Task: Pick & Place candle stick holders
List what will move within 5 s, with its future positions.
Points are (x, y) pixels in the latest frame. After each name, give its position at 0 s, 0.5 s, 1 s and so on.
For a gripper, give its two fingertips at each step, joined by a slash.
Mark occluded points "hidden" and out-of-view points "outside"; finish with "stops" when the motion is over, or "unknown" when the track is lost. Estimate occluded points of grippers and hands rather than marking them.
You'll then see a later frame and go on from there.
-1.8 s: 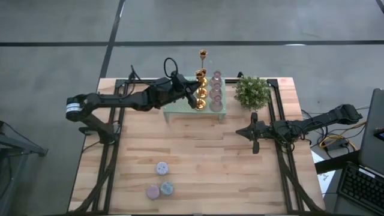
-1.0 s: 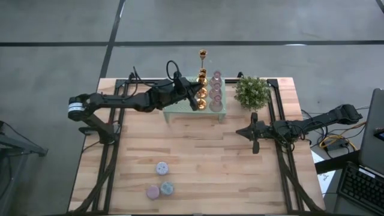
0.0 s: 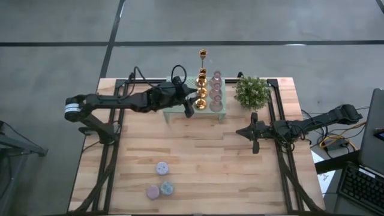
lavender patterned candle tin: (162, 168) (162, 168) (162, 168) (162, 168) (162, 168) (162, 168) (163, 169) (163, 169) (165, 167) (173, 148) (178, 124)
robot's left gripper: (197, 90)/(200, 96) (192, 110)/(194, 117) (179, 143)/(179, 150) (179, 142)/(180, 150) (170, 148)/(172, 162) (159, 159)/(162, 172) (161, 164)/(163, 178) (163, 166)/(165, 178) (165, 162)/(167, 174) (173, 149)/(176, 161) (177, 113)/(183, 123)

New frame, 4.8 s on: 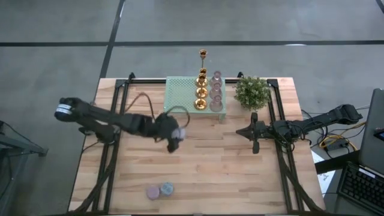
lavender patterned candle tin: (179, 134) (177, 108) (175, 83) (177, 76) (181, 79) stops
robot's left gripper: (177, 129)/(182, 139) (172, 91)/(180, 99) (169, 78)/(179, 83) (172, 76)/(182, 80) (176, 79)/(185, 83) (176, 79)/(185, 83) (175, 78)/(186, 84) (171, 78)/(182, 85) (169, 96)/(177, 106) (172, 135)/(175, 148) (167, 164)/(167, 178)

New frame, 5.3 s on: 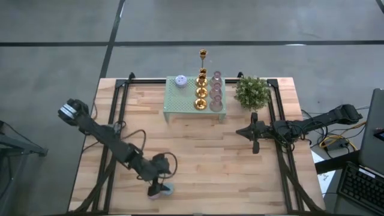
blue patterned candle tin: (167, 188) (167, 190) (168, 188) (169, 187) (171, 171) (174, 154) (176, 133) (175, 95) (179, 89) (182, 90) (182, 91)
robot's left gripper: (170, 175)/(169, 190) (167, 184)/(167, 199) (167, 182)/(167, 197) (170, 180)/(170, 193) (174, 176)/(175, 188) (178, 162)/(179, 174) (180, 126)/(183, 137) (173, 88)/(181, 95) (177, 87)/(185, 93) stops

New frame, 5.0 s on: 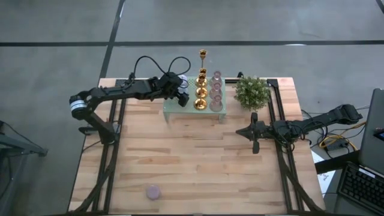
pink candle tin: (153, 192) (153, 192) (153, 192) (153, 192) (153, 192) (153, 192) (153, 192) (154, 190) (153, 188) (160, 182) (168, 170)
robot's left gripper: (178, 87)/(187, 94) (177, 84)/(186, 92) (169, 105)/(176, 117) (157, 147)/(161, 162) (149, 168)/(153, 182) (152, 183)/(156, 198) (151, 186)/(156, 200) (155, 181)/(158, 193) (155, 178)/(159, 189) (161, 172)/(164, 183) (170, 164)/(172, 176)

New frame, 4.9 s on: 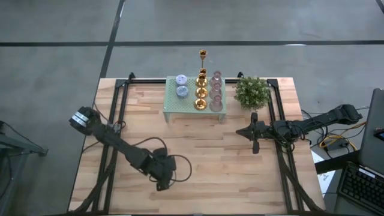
pink candle tin: (167, 178) (172, 141) (177, 109) (180, 100) stops
robot's left gripper: (169, 166)/(171, 178) (175, 137)/(178, 150) (177, 101)/(183, 111) (179, 98)/(186, 106) (180, 96)/(187, 104) (180, 97)/(187, 105) (180, 96)/(188, 105) (181, 93)/(189, 103) (174, 96)/(180, 104) (177, 120)/(177, 120) (160, 127)/(160, 127)

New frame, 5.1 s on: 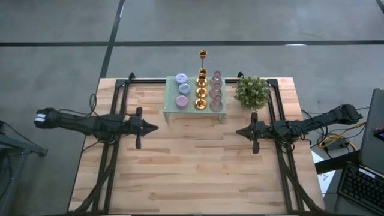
robot's left gripper: (158, 127)/(158, 127) (148, 120)/(148, 120) (149, 122)/(149, 122) stops
robot's right gripper: (236, 132)/(236, 132) (236, 132)/(236, 132) (236, 132)/(236, 132) (236, 132)/(236, 132) (237, 131)/(237, 131) (244, 125)/(244, 125) (247, 123)/(247, 123) stops

